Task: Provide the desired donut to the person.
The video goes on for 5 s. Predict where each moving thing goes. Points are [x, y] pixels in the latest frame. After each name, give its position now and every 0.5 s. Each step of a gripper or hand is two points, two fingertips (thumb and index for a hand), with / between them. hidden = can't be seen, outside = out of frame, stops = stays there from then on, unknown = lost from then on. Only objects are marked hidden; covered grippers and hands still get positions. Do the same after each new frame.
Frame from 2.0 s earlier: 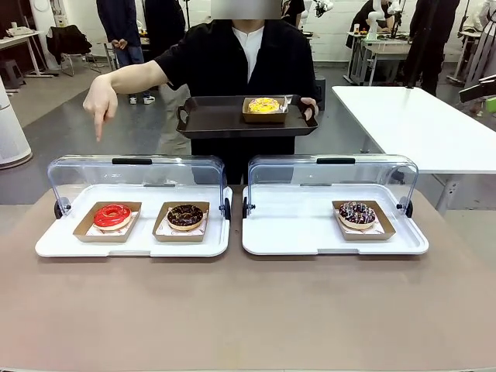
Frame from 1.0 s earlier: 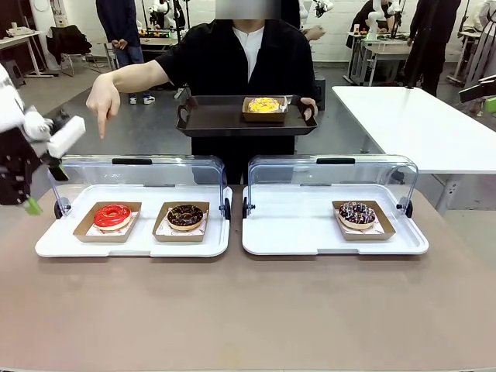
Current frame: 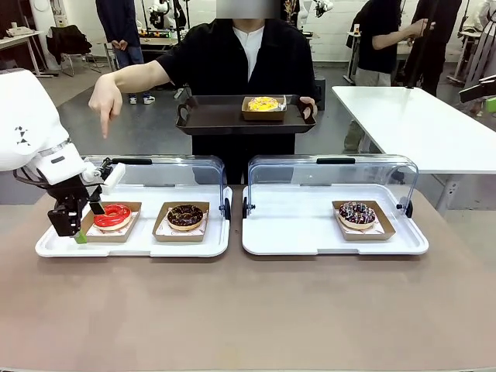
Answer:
red glazed donut in cardboard box: [109, 222] [109, 222] [109, 222] [109, 222] [109, 222] [109, 222] [109, 222] [109, 222] [109, 221] [91, 215] [62, 204]
hand on the left: [112, 119]/[105, 138] [111, 119]/[104, 138] [110, 120]/[102, 139] [110, 121]/[101, 140] [110, 122]/[101, 141] [110, 122]/[102, 141] [111, 121]/[103, 140] [111, 121]/[104, 139] [111, 121]/[104, 139] [116, 117]/[109, 134] [124, 110]/[117, 125]
robot's left gripper: [84, 242]/[101, 216] [83, 244]/[100, 217] [83, 244]/[100, 217] [86, 246]/[105, 220] [98, 253]/[117, 228] [111, 250]/[127, 226] [112, 247]/[125, 228] [117, 242]/[122, 234] [119, 241]/[120, 239] [118, 240]/[118, 240] [80, 224]/[80, 224]

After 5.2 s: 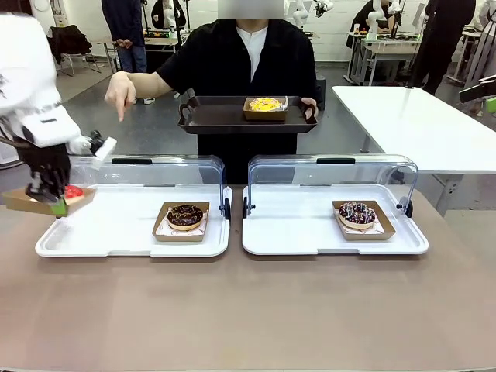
red glazed donut in cardboard box: [50, 200] [42, 155] [55, 126] [62, 117] [62, 117] [62, 118] [68, 112] [99, 92] [148, 104] [164, 114] [170, 123]
dark serving tray with handles: [248, 115] [248, 116] [247, 119] [245, 126] [240, 134] [236, 142] [231, 146] [227, 145] [224, 142] stops
yellow sprinkled donut in cardboard box: [266, 109] [266, 110] [266, 113] [264, 119] [262, 126] [259, 133] [256, 137] [253, 136] [251, 133] stops
hand on the left: [128, 108]/[121, 121] [166, 99]/[158, 113] [188, 106]/[178, 115] [190, 113]/[178, 119] [180, 118]/[168, 124] [171, 122]/[157, 129] [166, 126]/[152, 133] [162, 126]/[149, 132] [160, 124]/[146, 130] stops
hand on the right: [302, 100]/[307, 115] [302, 101]/[307, 117] [302, 105]/[306, 120] [301, 108]/[307, 124] [300, 112]/[310, 129] [299, 116]/[312, 135] [295, 121]/[310, 138] [293, 123]/[307, 137] [291, 121]/[305, 135] stops
robot's left gripper: [61, 212]/[61, 212] [49, 167]/[49, 167] [74, 127]/[75, 127] [81, 124]/[82, 123] [81, 124]/[81, 124] [81, 124]/[81, 124] [83, 122]/[83, 121] [108, 95]/[108, 95] [161, 108]/[161, 108] [183, 124]/[183, 124] [190, 129]/[190, 129]

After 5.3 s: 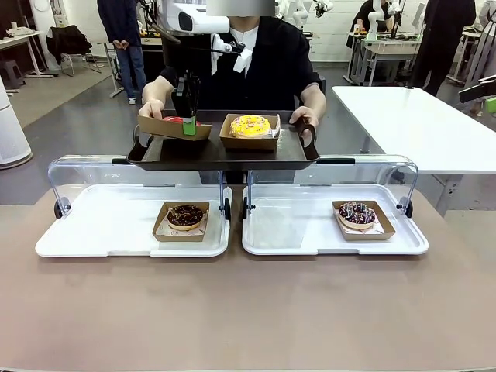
red glazed donut in cardboard box: [174, 128] [176, 135] [177, 141] [177, 142] [178, 141] [178, 142] [176, 144] [182, 141] [210, 126] [263, 115] [328, 113]
dark serving tray with handles: [224, 140] [223, 141] [222, 141] [223, 142] [223, 141] [223, 142] [221, 145] [227, 142] [251, 129] [293, 117] [340, 111]
yellow sprinkled donut in cardboard box: [250, 131] [249, 131] [249, 132] [249, 134] [250, 132] [249, 134] [246, 135] [250, 132] [271, 120] [306, 107] [344, 101]
hand on the left: [160, 121]/[146, 129] [160, 122]/[146, 129] [159, 123]/[145, 129] [159, 123]/[145, 129] [161, 122]/[147, 129] [160, 123]/[146, 130] [156, 126]/[142, 132] [161, 124]/[146, 129] [184, 114]/[172, 120] [231, 112]/[221, 117] [295, 119]/[283, 121]
hand on the right: [291, 122]/[305, 134] [290, 122]/[304, 135] [289, 123]/[303, 135] [289, 124]/[303, 137] [290, 122]/[303, 136] [288, 122]/[302, 137] [285, 123]/[300, 139] [287, 122]/[302, 136] [300, 111]/[315, 125] [316, 98]/[332, 108] [329, 91]/[342, 96]
robot's left gripper: [191, 133]/[191, 133] [190, 138]/[196, 128] [188, 137]/[197, 124] [187, 136]/[197, 122] [166, 125]/[179, 112] [91, 124]/[110, 108] [62, 136]/[81, 119] [64, 137]/[83, 119] [67, 121]/[88, 108] [9, 108]/[41, 99] outside

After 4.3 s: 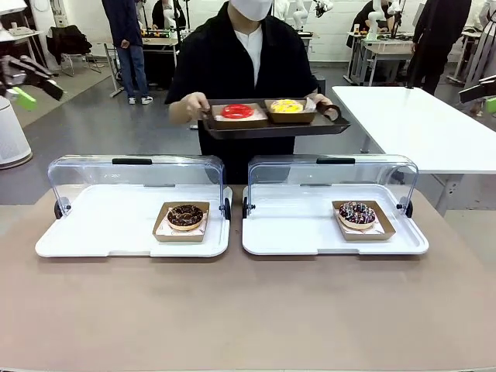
red glazed donut in cardboard box: [237, 115] [302, 114] [359, 115] [403, 119] [424, 126] [435, 133] [436, 137] stops
dark serving tray with handles: [273, 119] [323, 114] [361, 111] [395, 114] [412, 121] [421, 128] [421, 131] stops
yellow sprinkled donut in cardboard box: [290, 110] [331, 103] [359, 101] [381, 105] [397, 113] [407, 119] [409, 122] stops
hand on the left: [207, 108]/[197, 116] [268, 119]/[257, 119] [330, 122]/[319, 125] [383, 130]/[375, 135] [409, 139]/[398, 144] [422, 145]/[417, 152] [423, 147]/[418, 154] stops
hand on the right: [314, 101]/[329, 114] [319, 93]/[337, 99] [342, 93]/[346, 98] [361, 99]/[350, 105] [375, 104]/[367, 109] [385, 110]/[378, 115] [387, 113]/[380, 117] [389, 112]/[382, 117] stops
robot's left gripper: [34, 107]/[63, 98] outside/[4, 100] outside stops

